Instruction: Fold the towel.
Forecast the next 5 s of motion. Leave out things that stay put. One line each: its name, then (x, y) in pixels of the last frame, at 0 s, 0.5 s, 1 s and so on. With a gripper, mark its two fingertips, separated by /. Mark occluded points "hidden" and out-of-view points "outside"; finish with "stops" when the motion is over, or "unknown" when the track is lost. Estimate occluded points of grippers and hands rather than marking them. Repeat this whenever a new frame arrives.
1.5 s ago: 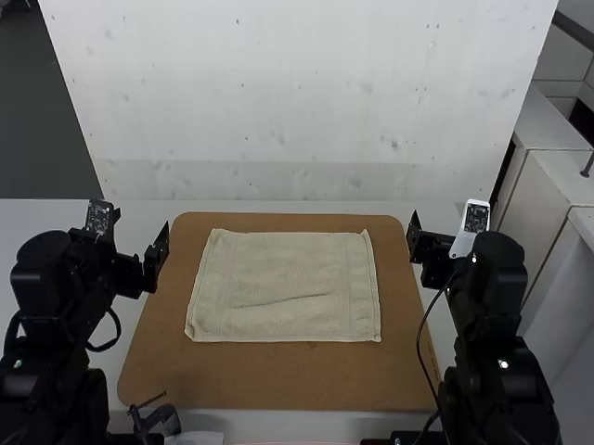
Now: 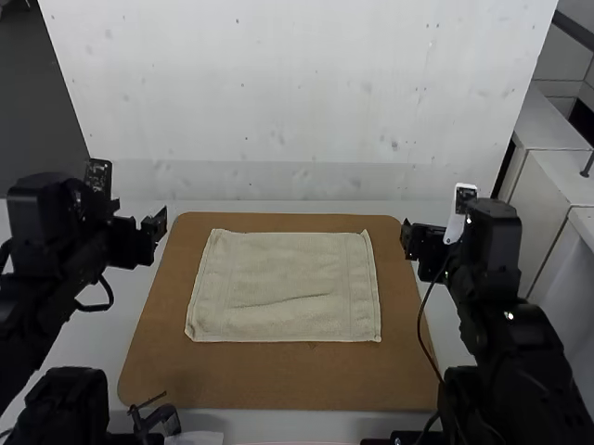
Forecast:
beige towel: (285, 287) (285, 287) (285, 287) (285, 287) (285, 287) (285, 287) (286, 288) (294, 261) (295, 252) (295, 257) (297, 267)
left gripper: (164, 207)/(167, 208) (172, 213)/(175, 214) (179, 219)/(182, 220) (187, 230)/(190, 232) (192, 241)/(202, 244) (194, 239)/(222, 243) (210, 246)/(220, 247) (213, 216)/(218, 217) (213, 214)/(218, 215) (212, 236)/(216, 237) (209, 267)/(213, 268)
right gripper: (405, 220)/(407, 219) (384, 229)/(398, 229) (363, 238)/(389, 239) (350, 243)/(372, 244) (351, 243)/(355, 242) (351, 243)/(355, 242) (351, 243)/(355, 242) (360, 207)/(366, 206) (368, 210)/(373, 210) (370, 225)/(375, 225) (368, 238)/(374, 238)

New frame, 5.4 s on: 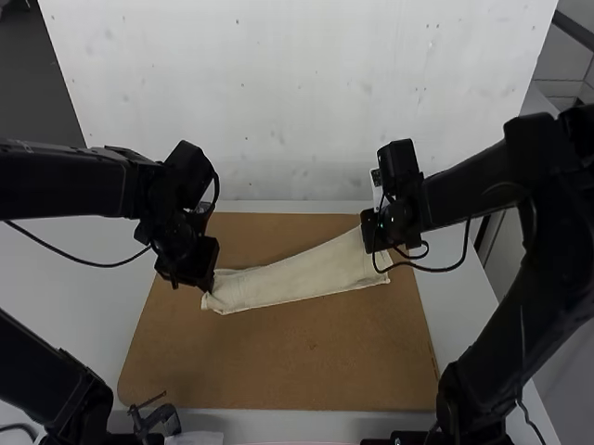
beige towel: (299, 275) (298, 276) (298, 277) (298, 277) (298, 277) (298, 277) (338, 273) (372, 267) (356, 264) (339, 264) (337, 263)
left gripper: (206, 292)/(211, 293) (206, 289)/(211, 290) (206, 286)/(211, 287) (206, 273)/(211, 273) (207, 245)/(211, 245) (205, 233)/(208, 233) (201, 236)/(204, 236) (198, 238)/(201, 238) (190, 243)/(193, 244) (182, 246)/(185, 247) (182, 249)/(185, 249)
right gripper: (368, 248)/(373, 248) (367, 253)/(373, 253) (367, 258)/(372, 258) (367, 261)/(375, 261) (368, 263)/(381, 262) (369, 263)/(380, 262) (410, 267)/(415, 266) (428, 253)/(434, 252) (368, 235)/(374, 233) (318, 246)/(324, 243) (305, 242)/(312, 239)

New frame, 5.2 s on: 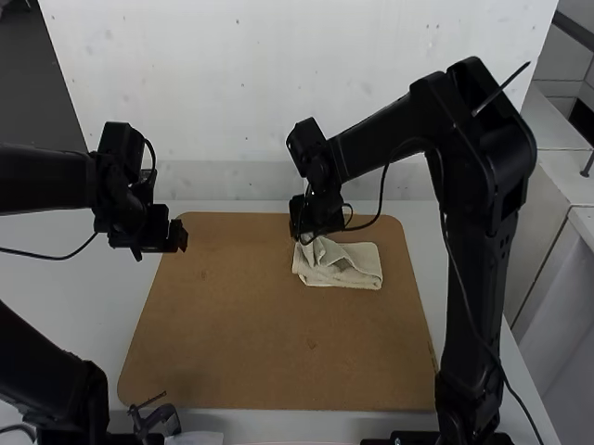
left gripper: (182, 250)/(185, 250) (182, 250)/(185, 250) (184, 248)/(187, 248) (187, 246)/(189, 246) (188, 228)/(191, 228) (189, 229)/(192, 229) (185, 223)/(188, 224) (169, 204)/(171, 205) (139, 185)/(141, 186) (122, 184)/(125, 184) (147, 207)/(149, 208)
right gripper: (302, 240)/(309, 237) (313, 242)/(320, 240) (310, 221)/(316, 220) (307, 200)/(311, 201) (355, 185)/(359, 186) (404, 189)/(406, 189) (425, 188)/(427, 188) (425, 192)/(427, 192) (424, 196)/(426, 195) stops

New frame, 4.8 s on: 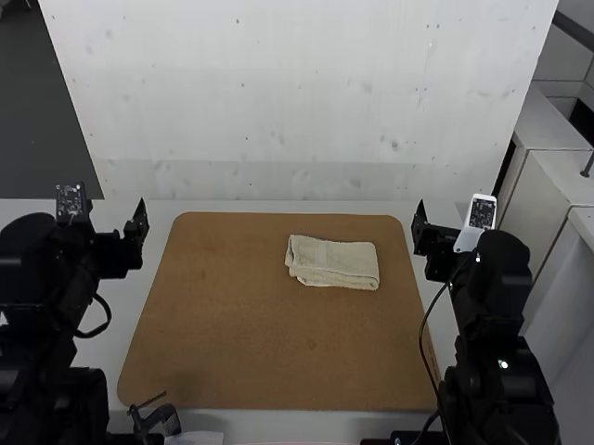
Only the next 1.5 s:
left gripper: (141, 197)/(143, 198) (156, 222)/(158, 222) stops
right gripper: (420, 199)/(422, 199) (420, 197)/(422, 196) (414, 210)/(416, 209) (414, 210)/(416, 209)

